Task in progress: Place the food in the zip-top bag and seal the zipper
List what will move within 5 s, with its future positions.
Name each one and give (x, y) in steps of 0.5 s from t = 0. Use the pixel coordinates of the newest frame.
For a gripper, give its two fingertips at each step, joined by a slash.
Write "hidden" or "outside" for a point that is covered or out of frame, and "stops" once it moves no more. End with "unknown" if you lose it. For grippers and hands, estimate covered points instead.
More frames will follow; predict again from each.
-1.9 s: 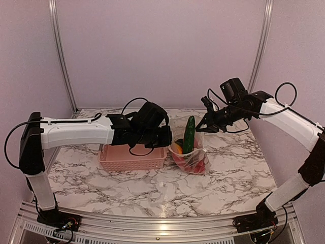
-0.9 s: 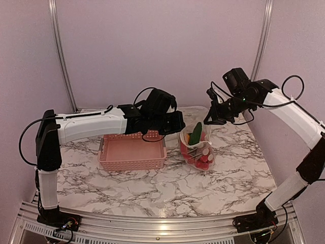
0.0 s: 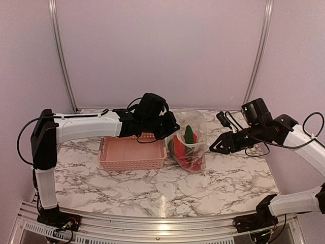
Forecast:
clear zip-top bag: (189, 141) (189, 139) (193, 138) (197, 140) (200, 143) (199, 144) (197, 146) (196, 149) (196, 150) (195, 151) (192, 153)
pink perforated basket: (133, 150) (133, 150) (133, 150) (133, 150) (133, 149) (132, 142) (130, 137) (128, 132) stops
green cucumber: (189, 142) (190, 141) (196, 140) (201, 143) (203, 147) (202, 147) (200, 149) (199, 151) (199, 151) (198, 152) (195, 154)
red-orange mango: (179, 148) (181, 146) (186, 142) (191, 144) (194, 150) (192, 150) (190, 152) (188, 154) (188, 155) (187, 155) (184, 158)
bunch of small red fruits: (194, 161) (196, 160) (200, 157) (205, 160) (207, 164) (206, 165) (204, 168) (202, 171) (202, 171) stops
green bell pepper: (173, 146) (174, 145) (179, 145) (183, 147) (186, 149) (185, 150) (184, 151) (183, 152) (182, 153) (181, 154) (177, 158)
robot's left gripper: (179, 128)/(179, 128) (178, 125)/(178, 125) (175, 124)/(179, 121) (146, 137)/(153, 142) (147, 160)/(152, 166) (131, 152)/(135, 155) (146, 126)/(153, 127) (171, 112)/(180, 110) (180, 121)/(186, 119) (172, 127)/(172, 127) (164, 121)/(174, 120)
robot's right gripper: (210, 149)/(217, 148) (206, 145)/(212, 143) (207, 140)/(207, 139) (209, 130)/(210, 130) (210, 135)/(210, 134) (208, 135)/(208, 135) (204, 142)/(204, 142) (205, 148)/(206, 148) (206, 149)/(207, 148) (207, 145)/(207, 145) (206, 143)/(207, 143)

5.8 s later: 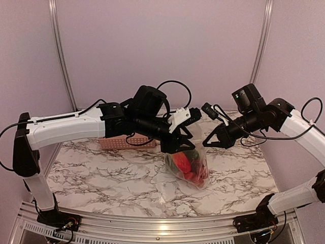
clear zip-top bag: (188, 157) (189, 155) (189, 152) (189, 151) (188, 150) (188, 150) (189, 150) (189, 155) (185, 156) stops
green cucumber: (192, 158) (192, 155) (193, 151) (193, 149) (191, 149) (189, 148) (186, 146) (185, 153) (181, 153) (178, 154) (178, 152)
red-orange mango: (181, 161) (182, 159) (182, 157) (182, 156) (182, 156) (183, 156) (186, 157) (186, 165) (181, 164) (180, 166) (182, 163)
bunch of small red fruits: (198, 173) (198, 171) (198, 168) (198, 167) (198, 166) (201, 164) (208, 159) (210, 164) (205, 165) (202, 165) (203, 163)
green bell pepper: (173, 163) (174, 163) (175, 163) (175, 163) (175, 162) (178, 163) (185, 165) (187, 173) (182, 173) stops
robot's left gripper: (191, 138)/(194, 148) (192, 145)/(192, 145) (193, 138)/(193, 138) (194, 137)/(194, 137) (193, 136)/(193, 136) (190, 136)/(190, 136) (181, 118)/(188, 127) (192, 120)/(197, 130) (202, 125)/(204, 129) (203, 128)/(204, 129) (196, 128)/(196, 129)
robot's right gripper: (204, 144)/(204, 144) (203, 145)/(204, 144) (204, 134)/(208, 131) (206, 139)/(211, 135) (204, 133)/(207, 130) (204, 134)/(204, 134) (206, 127)/(206, 127) (202, 135)/(202, 135) (202, 134)/(202, 134) (202, 134)/(202, 134) (207, 129)/(207, 129)

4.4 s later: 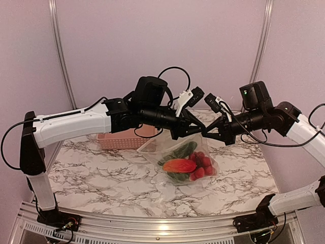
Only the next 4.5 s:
clear zip-top bag: (182, 157) (183, 156) (184, 153) (185, 153) (186, 154) (186, 154) (187, 152) (195, 140) (192, 138) (189, 154)
green cucumber: (178, 154) (178, 153) (177, 150) (178, 150) (178, 150) (178, 150) (179, 148) (187, 136) (187, 133) (186, 158)
red-orange mango: (179, 166) (181, 165) (184, 160) (185, 160) (186, 160) (186, 159) (187, 157) (193, 144) (191, 142) (191, 164)
bunch of small red fruits: (202, 165) (203, 164) (203, 159) (203, 159) (204, 160) (204, 160) (205, 159) (210, 151) (202, 139) (195, 146)
green bell pepper: (179, 174) (181, 173) (182, 170) (183, 171) (183, 171) (183, 171) (184, 169) (190, 155) (183, 144) (176, 151)
robot's left gripper: (203, 128)/(204, 129) (198, 127)/(199, 129) (182, 134)/(182, 135) (168, 144)/(169, 145) (157, 149)/(157, 150) (152, 150)/(153, 152) (151, 150)/(152, 151) (165, 126)/(166, 127) (160, 136)/(166, 143) (139, 109)/(159, 115)
robot's right gripper: (202, 134)/(202, 134) (205, 131)/(205, 131) (213, 126)/(213, 126) (213, 127)/(213, 127) (213, 126)/(213, 126) (213, 126)/(213, 126) (213, 127)/(213, 127) (220, 115)/(220, 115) (220, 128)/(226, 127) (227, 99)/(244, 100)

